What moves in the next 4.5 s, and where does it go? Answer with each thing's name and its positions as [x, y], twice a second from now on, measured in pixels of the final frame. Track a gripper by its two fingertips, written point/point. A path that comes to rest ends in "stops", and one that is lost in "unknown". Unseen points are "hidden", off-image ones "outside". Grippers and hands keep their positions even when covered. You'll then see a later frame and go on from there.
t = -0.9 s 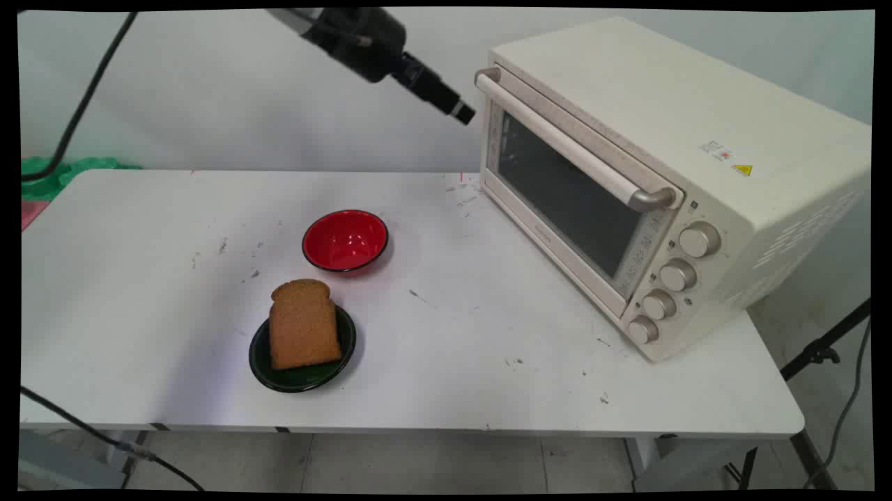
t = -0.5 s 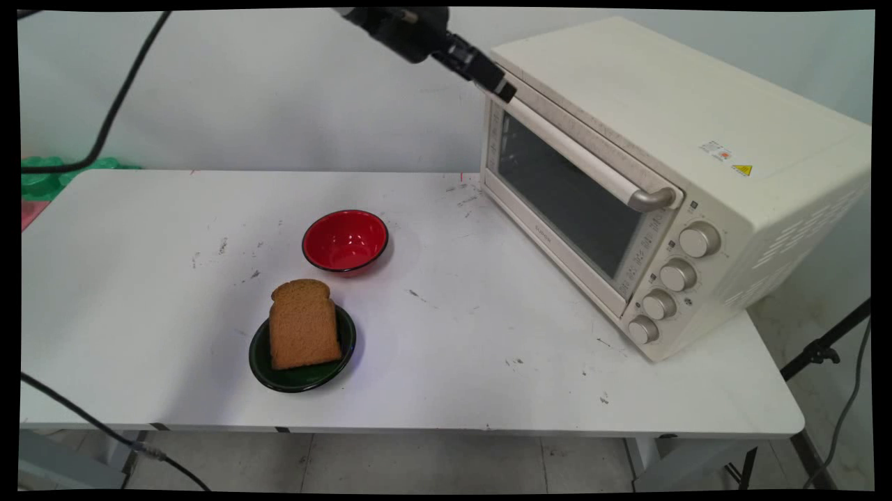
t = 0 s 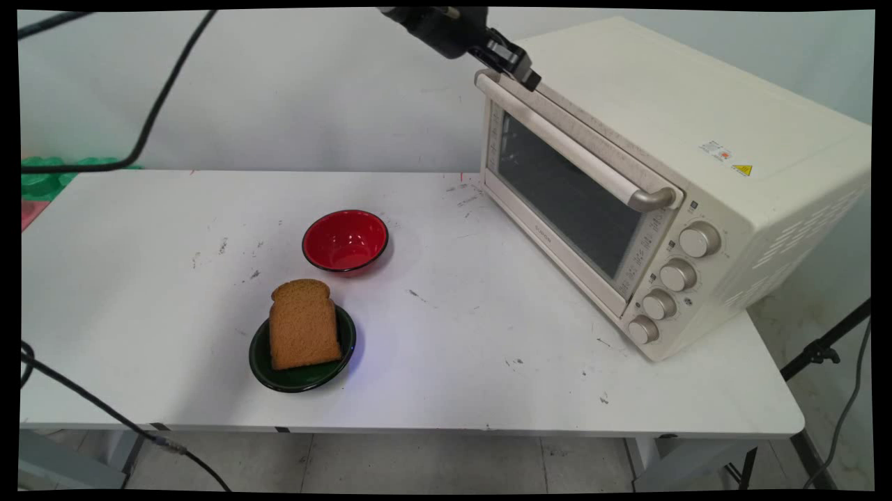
toaster oven door with handle: [570, 188] [570, 188] [570, 188] [569, 189] [563, 194] [553, 202] [543, 210] [526, 221] [509, 232] [500, 238]
black robot gripper: [532, 88]/[537, 78] [552, 98]/[556, 90] [558, 114]/[563, 106] [561, 128]/[567, 120] [551, 142]/[557, 134] [531, 158]/[538, 150] [511, 175]/[518, 166] [484, 191]/[491, 183] [458, 212]/[465, 203] [445, 223]/[452, 214]

